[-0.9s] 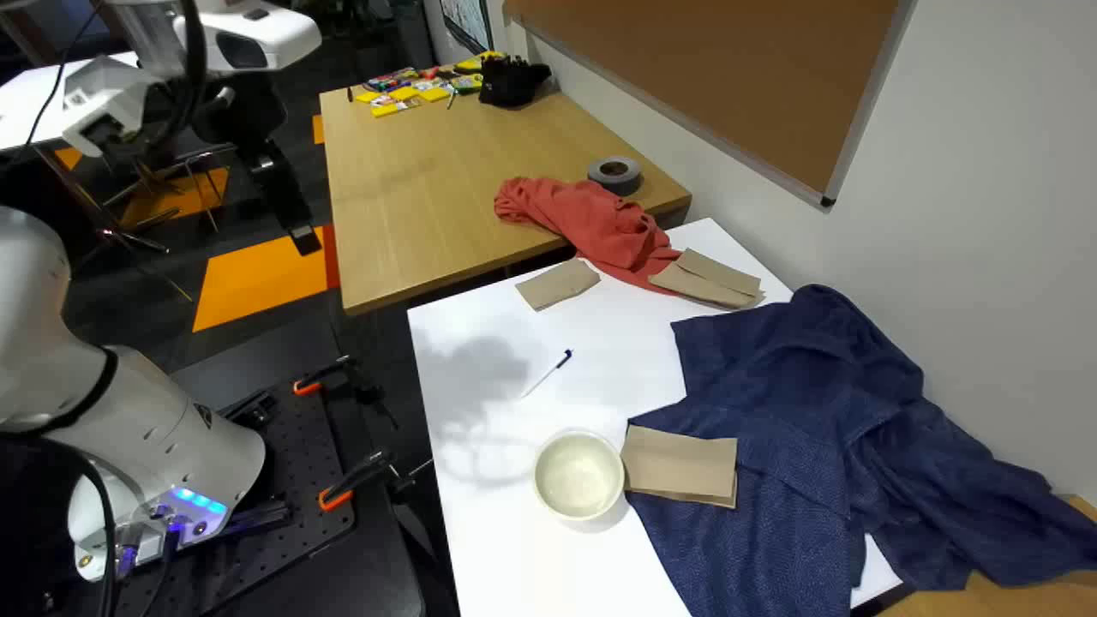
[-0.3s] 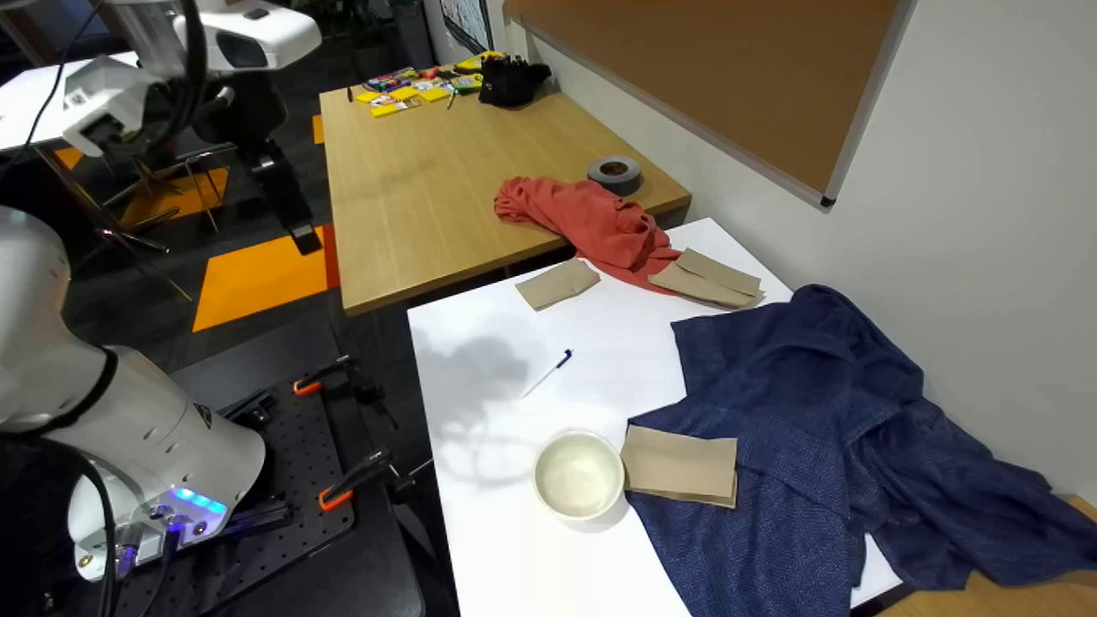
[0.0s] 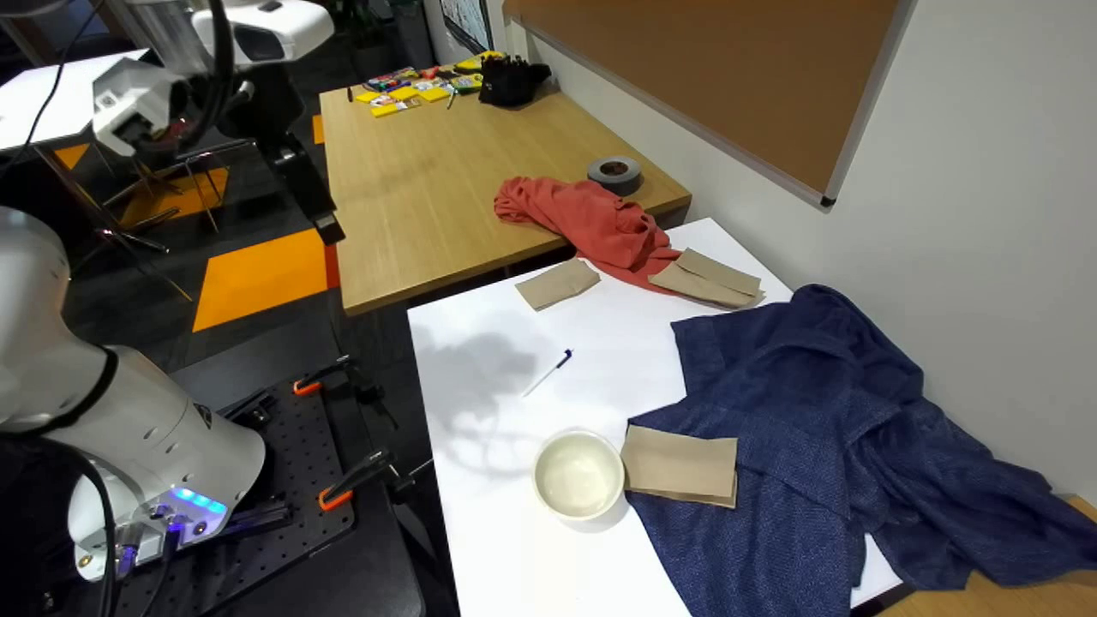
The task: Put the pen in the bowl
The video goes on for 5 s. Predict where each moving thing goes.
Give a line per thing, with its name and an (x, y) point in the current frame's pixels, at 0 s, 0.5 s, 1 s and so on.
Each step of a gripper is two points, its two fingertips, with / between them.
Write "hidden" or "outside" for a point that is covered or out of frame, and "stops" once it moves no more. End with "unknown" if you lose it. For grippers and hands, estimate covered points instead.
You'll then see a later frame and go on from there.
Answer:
gripper: (338, 238)/(312, 205) (406, 241)/(376, 212) (465, 256)/(433, 230) (508, 273)/(476, 248) (527, 285)/(495, 259) (531, 289)/(498, 263) (551, 319)/(518, 292) (566, 344)/(534, 316) (574, 360)/(543, 333) (579, 370)/(549, 342) (579, 378)/(551, 352)

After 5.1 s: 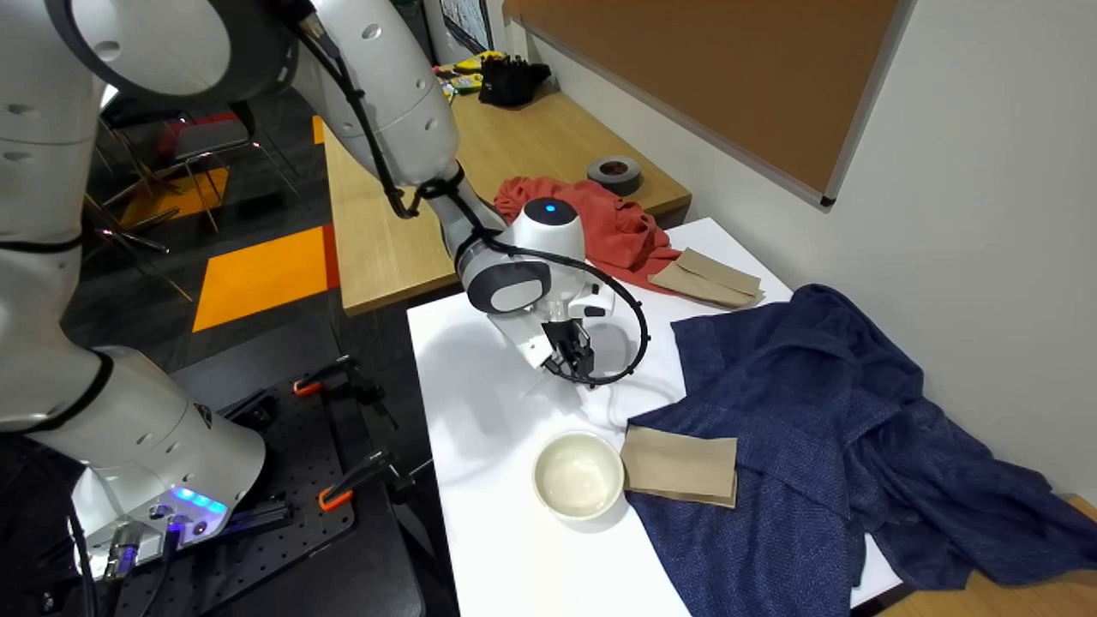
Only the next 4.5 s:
white pen with blue cap: (547, 374) (551, 374) (567, 359) (596, 351) (623, 377) (635, 417) (630, 449) (620, 468) (605, 476) (595, 480)
gripper: (578, 379)/(552, 354) (575, 375)/(566, 366) (581, 363)/(576, 357) (620, 344)/(617, 337) (652, 381)/(651, 372) (656, 429)/(659, 418) (650, 463)/(655, 453) (640, 483)/(645, 473) (633, 491)/(643, 473) (621, 494)/(648, 447)

